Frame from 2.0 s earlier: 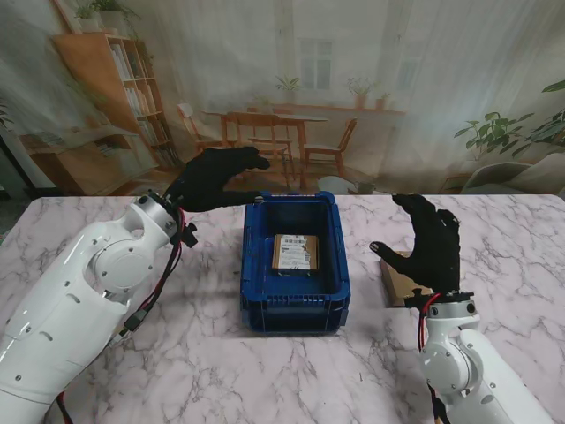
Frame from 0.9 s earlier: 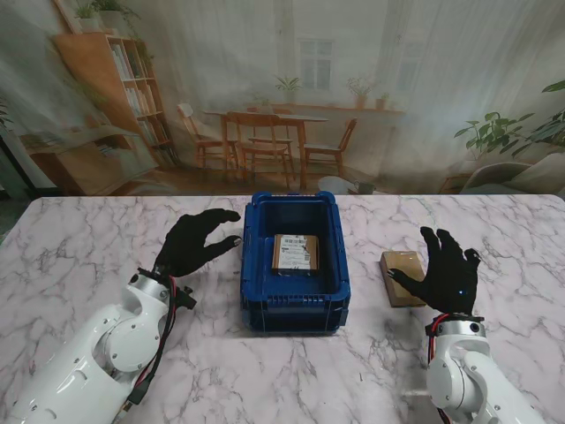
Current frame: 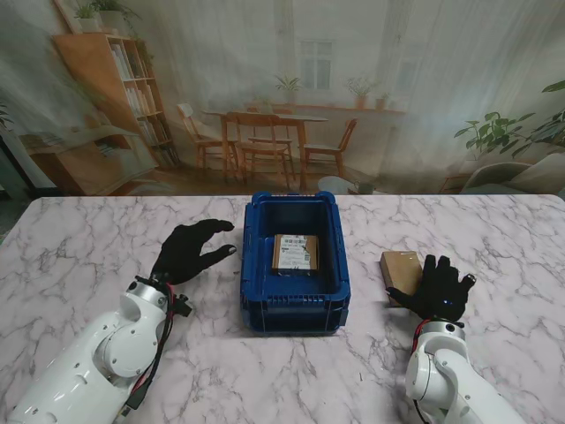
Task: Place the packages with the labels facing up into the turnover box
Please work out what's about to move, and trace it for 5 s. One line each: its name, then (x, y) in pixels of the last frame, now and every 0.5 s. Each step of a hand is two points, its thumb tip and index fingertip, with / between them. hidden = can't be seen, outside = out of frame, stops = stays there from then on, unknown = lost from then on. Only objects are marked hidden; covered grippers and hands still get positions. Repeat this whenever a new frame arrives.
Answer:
rectangular cardboard package with label: (403, 278) (403, 278) (403, 278) (404, 277) (405, 269) (401, 251) (375, 235) (340, 237) (324, 233) (317, 235) (315, 234)
left hand: (235, 249)/(233, 227) (232, 249)/(230, 228) (232, 249)/(231, 228) (233, 251)/(232, 229) (234, 247)/(233, 225) (236, 238)/(239, 210) (255, 236)/(266, 184) (284, 253)/(306, 186) (295, 255)/(321, 193) (298, 243)/(323, 203) (300, 247)/(312, 206)
right hand: (387, 290)/(429, 256) (382, 292)/(425, 260) (384, 293)/(426, 263) (390, 294)/(426, 262) (391, 286)/(429, 254) (388, 267)/(427, 235) (366, 252)/(398, 222) (335, 252)/(359, 224) (320, 246)/(343, 220) (313, 244)/(334, 219) (316, 235)/(333, 214)

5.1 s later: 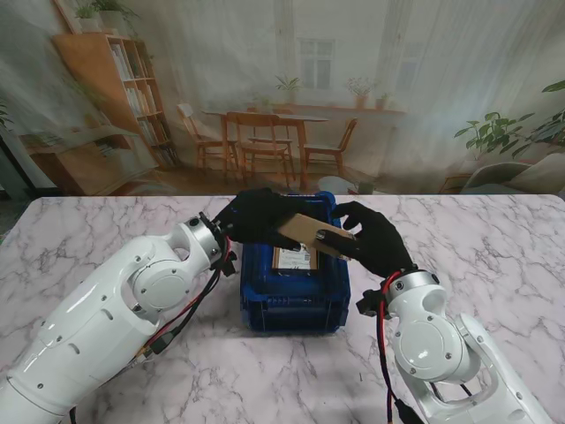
rectangular cardboard package with label: (314, 234) (310, 231) (312, 229) (314, 230) (318, 231) (324, 229) (326, 225) (324, 220) (321, 220) (319, 223) (319, 225)
left hand: (300, 247)/(311, 207) (296, 243)/(307, 205) (297, 242)/(308, 203) (300, 245)/(310, 206) (299, 242)/(309, 201) (294, 234)/(307, 192) (296, 238)/(311, 186) (304, 253)/(322, 183) (309, 250)/(330, 182) (308, 248)/(331, 186) (308, 250)/(330, 188)
right hand: (317, 234)/(333, 214) (332, 252)/(351, 200) (327, 269)/(340, 207) (322, 252)/(331, 211) (322, 248)/(335, 213) (327, 240)/(344, 210) (327, 232)/(348, 206) (323, 223)/(347, 200) (319, 222)/(344, 201) (316, 225)/(341, 204) (316, 225)/(341, 205)

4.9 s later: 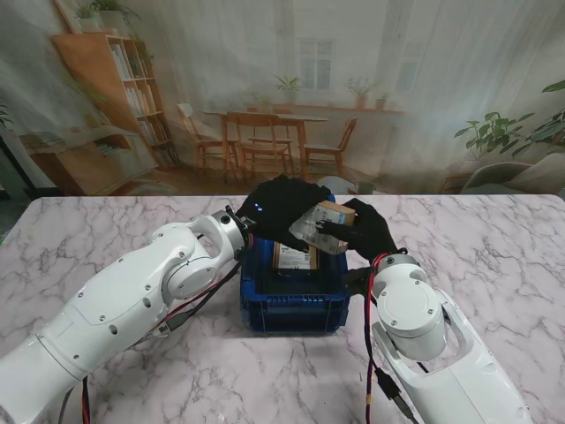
rectangular cardboard package with label: (320, 225) (319, 225) (319, 227) (318, 229) (316, 230) (310, 229) (306, 237) (306, 249) (305, 258) (305, 264) (306, 266)
left hand: (308, 249)/(329, 191) (307, 253)/(331, 182) (305, 249)/(330, 185) (302, 249)/(325, 192) (299, 252)/(320, 195) (293, 255)/(312, 197) (290, 262)/(308, 209) (288, 272)/(307, 222) (288, 279)/(306, 231) (291, 284)/(305, 236) (300, 289)/(305, 237)
right hand: (316, 226)/(342, 205) (315, 223)/(341, 206) (314, 224)/(341, 209) (313, 225)/(340, 210) (319, 220)/(342, 206) (343, 209)/(363, 186) (380, 221)/(404, 197) (388, 227)/(412, 205) (390, 230)/(415, 208) (392, 232)/(417, 211) (393, 232)/(419, 213)

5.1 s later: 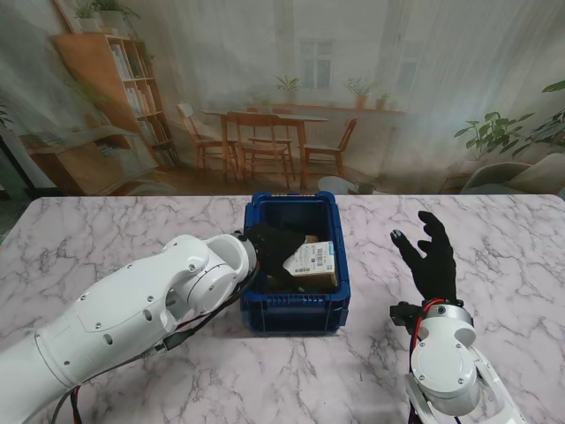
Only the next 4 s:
rectangular cardboard package with label: (306, 266) (303, 262) (296, 290) stops
left hand: (302, 290)/(305, 237) (298, 285)/(305, 234) (296, 281)/(308, 232) (296, 267)/(296, 222) (282, 240)/(272, 192) (251, 218)/(248, 185) (224, 223)/(218, 194) (222, 238)/(217, 220) (218, 236)/(213, 217)
right hand: (393, 232)/(419, 214) (392, 232)/(419, 214) (392, 232)/(418, 214) (391, 232)/(416, 214) (386, 231)/(403, 211) (373, 223)/(381, 200) (358, 226)/(363, 202) (349, 237)/(350, 218) (356, 233)/(358, 214)

